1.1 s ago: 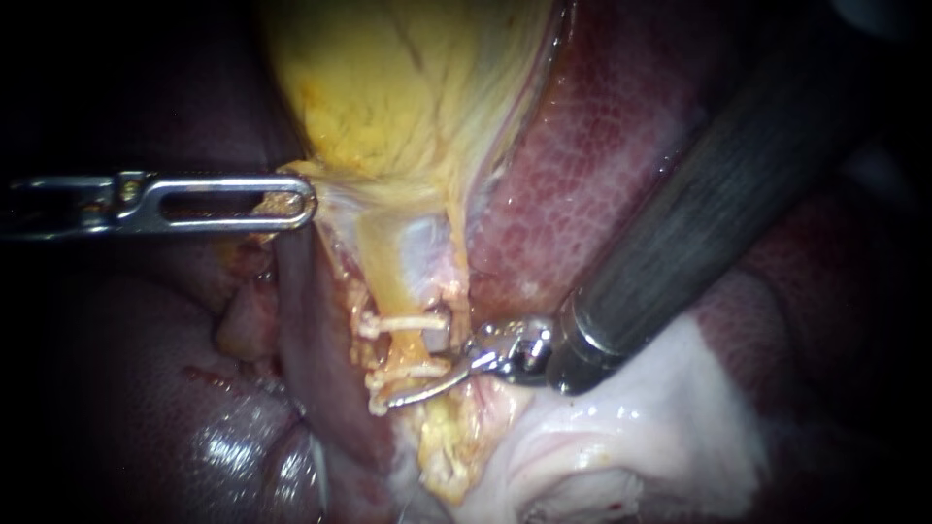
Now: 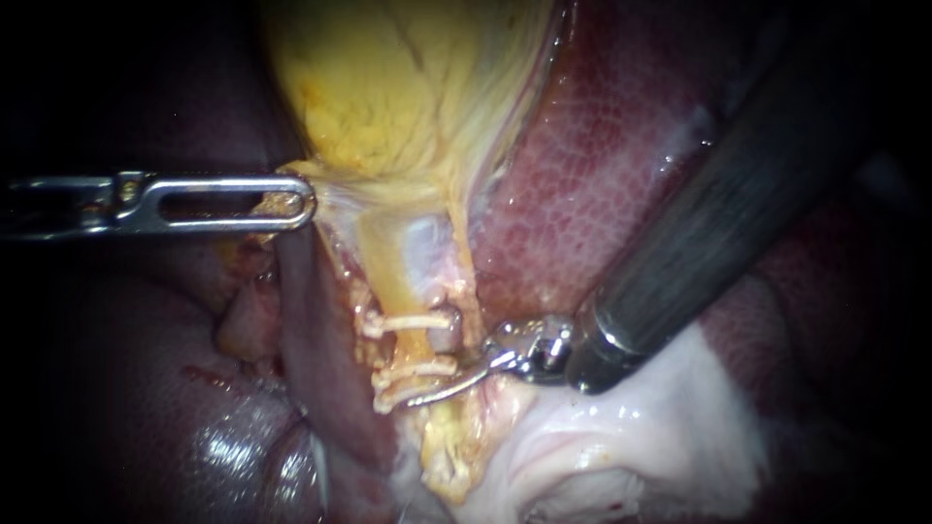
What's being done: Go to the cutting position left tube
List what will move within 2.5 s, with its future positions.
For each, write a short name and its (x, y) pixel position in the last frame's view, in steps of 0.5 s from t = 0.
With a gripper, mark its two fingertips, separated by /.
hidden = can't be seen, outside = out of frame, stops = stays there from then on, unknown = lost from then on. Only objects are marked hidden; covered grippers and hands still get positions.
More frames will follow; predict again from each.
yellowish duct with white clips: (414, 348) (413, 347) (410, 352) (405, 358) (398, 361) (393, 362)
right gripper: (406, 403)/(406, 354) (419, 383)/(416, 339) (411, 387)/(408, 342) (394, 401)/(391, 351) (366, 406)/(357, 353) (338, 408)/(320, 357)

